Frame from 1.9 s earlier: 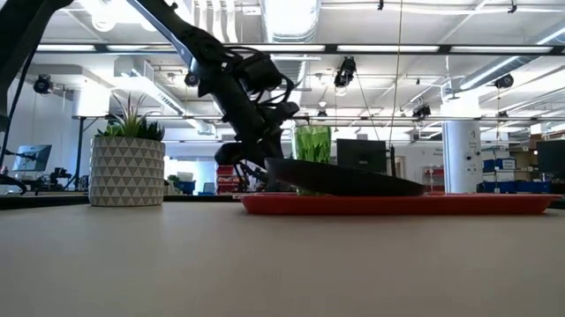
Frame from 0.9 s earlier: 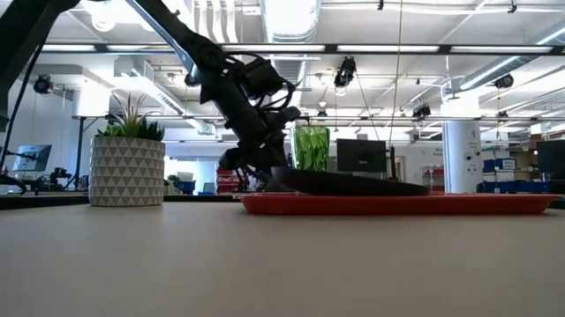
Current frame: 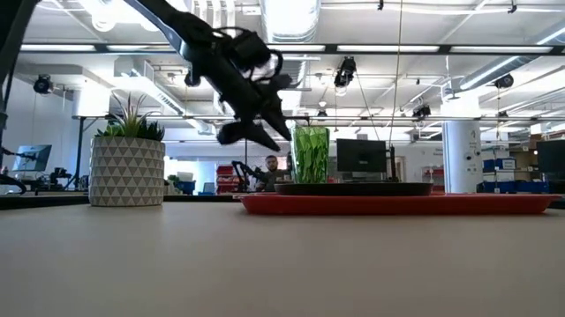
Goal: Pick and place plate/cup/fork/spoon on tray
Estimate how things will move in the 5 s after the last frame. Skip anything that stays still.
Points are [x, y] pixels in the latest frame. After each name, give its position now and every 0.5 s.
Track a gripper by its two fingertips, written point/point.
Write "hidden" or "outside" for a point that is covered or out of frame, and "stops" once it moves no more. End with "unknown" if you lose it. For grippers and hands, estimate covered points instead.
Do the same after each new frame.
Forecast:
black plate: [354, 189] [354, 189] [354, 189] [354, 189] [354, 189] [358, 188] [369, 188] [379, 189] stops
green translucent cup: [311, 162] [311, 162] [311, 162] [311, 162] [311, 162] [310, 162] [304, 157] [290, 153] [274, 158] [283, 163] [283, 163]
robot's left gripper: [282, 148]/[291, 139] [263, 117]/[271, 110] [267, 115]/[274, 110] [288, 119]/[295, 114] [293, 132]/[300, 127] [294, 140]/[300, 136] [298, 137]/[298, 137] [278, 123]/[278, 123] [266, 137]/[266, 137] [275, 140]/[275, 140] [271, 141]/[271, 141]

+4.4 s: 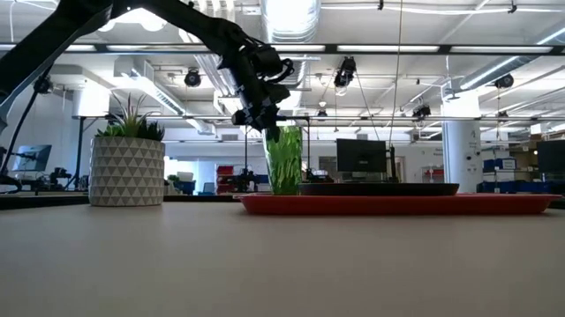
robot's left gripper: [276, 139]/[276, 139] [271, 141]/[271, 141] [269, 142]/[270, 142] [273, 131]/[275, 130] [259, 80]/[260, 79] [238, 74]/[238, 74] [198, 17]/[198, 16] [161, 16]/[162, 15] [163, 24]/[164, 23] stops
robot's right gripper: outside outside outside outside outside outside [431, 55]/[431, 55] [456, 138]/[456, 138] [452, 177]/[452, 177] [447, 197]/[447, 197] [447, 175]/[447, 175]

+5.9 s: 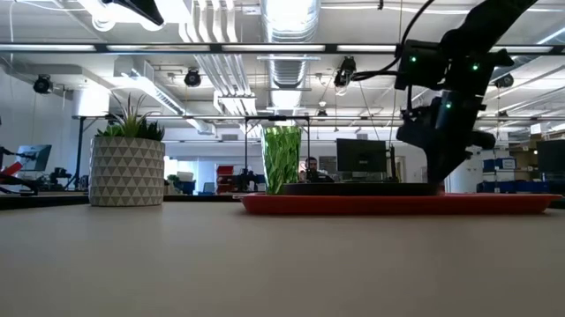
black plate: [361, 189] [348, 189] [347, 189] [347, 189] [347, 189] [347, 189] [347, 189] [347, 189] [347, 189] [345, 189] [333, 189]
green translucent cup: [282, 163] [282, 163] [282, 163] [282, 163] [282, 163] [282, 163] [282, 163] [282, 163] [282, 163] [278, 163] [264, 162]
red tray: [397, 203] [397, 203] [397, 203] [397, 203] [397, 203] [397, 203] [397, 203] [397, 203] [397, 203] [395, 204] [383, 205]
robot's left gripper: [161, 24]/[162, 22] [161, 24]/[162, 23] [161, 24]/[162, 23] [161, 24]/[162, 23] [160, 25]/[161, 24] [220, 76]/[220, 76] [270, 139]/[270, 139] [263, 159]/[263, 159] [260, 191]/[260, 191] [261, 198]/[261, 198] [227, 211]/[227, 211]
robot's right gripper: [427, 192]/[427, 192] [406, 185]/[406, 185] [412, 187]/[412, 187] [413, 190]/[413, 190] [402, 183]/[402, 183] [360, 24]/[360, 24] outside outside stops

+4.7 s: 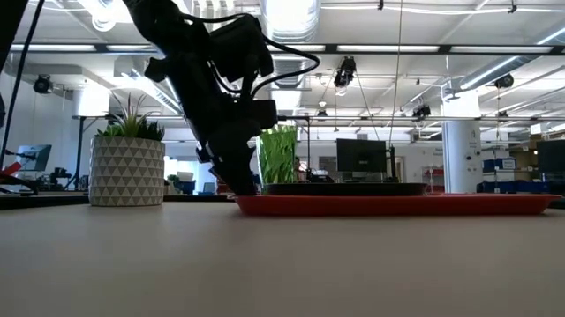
black plate: [344, 189] [325, 189] [301, 189] [283, 189] [269, 189] stops
green translucent cup: [276, 163] [256, 161] [229, 157] [210, 154] [197, 151] stops
red tray: [394, 204] [375, 206] [352, 209] [332, 211] [314, 213] stops
robot's left gripper: [257, 200]/[257, 200] [215, 216]/[215, 216] [164, 228]/[164, 228] [88, 241]/[88, 241] [153, 125]/[153, 125] outside outside outside outside stops
robot's right gripper: outside outside outside outside outside outside [315, 17]/[315, 17] outside [265, 61]/[265, 61] [271, 132]/[271, 132] [319, 178]/[319, 178]

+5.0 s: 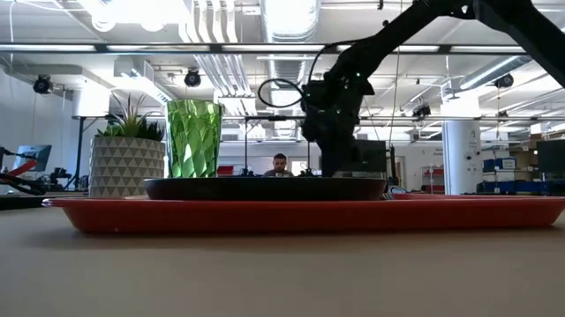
metal fork: [387, 196] [387, 196] [390, 197] [394, 197] stops
robot's left gripper: outside outside outside outside outside outside [156, 39]/[156, 38] [206, 113]/[206, 113] [221, 156]/[221, 156] [229, 156]/[229, 156] [226, 111]/[226, 111]
robot's right gripper: [319, 178]/[319, 178] [332, 192]/[332, 192] [356, 216]/[356, 216] [360, 207]/[360, 207] [351, 207]/[351, 207] [292, 176]/[292, 176] outside outside outside outside outside

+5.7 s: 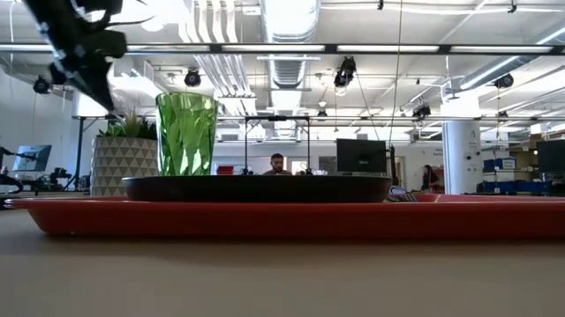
black plate: [257, 189] [257, 189] [257, 189] [261, 189] [270, 189] [278, 189] stops
red tray: [309, 217] [309, 217] [309, 217] [312, 217] [320, 217] [327, 217] stops
metal fork: [398, 197] [398, 197] [398, 197] [401, 197] [408, 197] [413, 197] stops
robot's left gripper: [119, 108]/[119, 108] [97, 137]/[97, 137] [84, 165]/[84, 165] [101, 184]/[101, 184] [116, 194]/[116, 194] [122, 190]/[122, 190] [177, 101]/[177, 101] outside outside outside outside

